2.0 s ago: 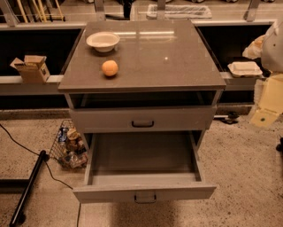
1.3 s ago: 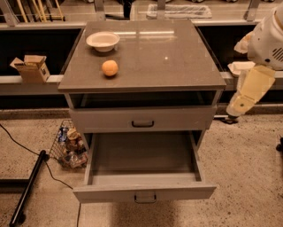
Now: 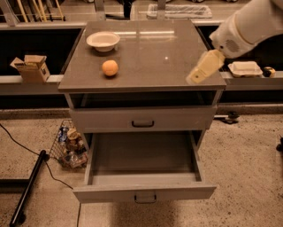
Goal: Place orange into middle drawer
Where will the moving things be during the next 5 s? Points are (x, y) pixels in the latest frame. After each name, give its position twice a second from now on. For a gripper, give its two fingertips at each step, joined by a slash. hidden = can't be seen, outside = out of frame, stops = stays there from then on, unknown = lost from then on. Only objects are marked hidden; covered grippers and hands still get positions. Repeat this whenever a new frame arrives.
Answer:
robot gripper: (189, 82)/(210, 37) (163, 67)/(184, 34) (140, 59)/(162, 29) (127, 59)/(149, 31) (122, 65)/(144, 36) (113, 77)/(133, 47) (104, 84)/(124, 55) (102, 80)/(118, 57) (104, 72)/(111, 61) (105, 72)/(112, 60) (106, 71)/(113, 59)

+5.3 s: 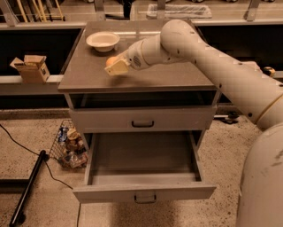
orange: (114, 64) (115, 77) (115, 97) (115, 111) (116, 125) (120, 149) (123, 164) (123, 168) (123, 170) (127, 163) (131, 157)
robot gripper: (107, 70)/(114, 59) (107, 84)/(114, 70) (107, 106)/(115, 90) (107, 120)/(115, 105) (108, 134)/(115, 119) (112, 158)/(119, 144) (116, 172)/(122, 159) (116, 175)/(122, 163) (116, 176)/(122, 165) (120, 169)/(126, 158) (124, 161)/(130, 152)

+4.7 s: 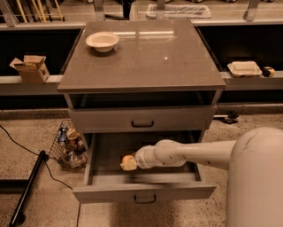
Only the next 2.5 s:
orange: (128, 161) (131, 156) (133, 153) (134, 153) (134, 153) hidden
robot gripper: (122, 166)/(127, 156) (125, 160)/(131, 151) (127, 157)/(133, 148) (128, 157)/(133, 148) (128, 157)/(134, 149) (127, 163)/(142, 146)

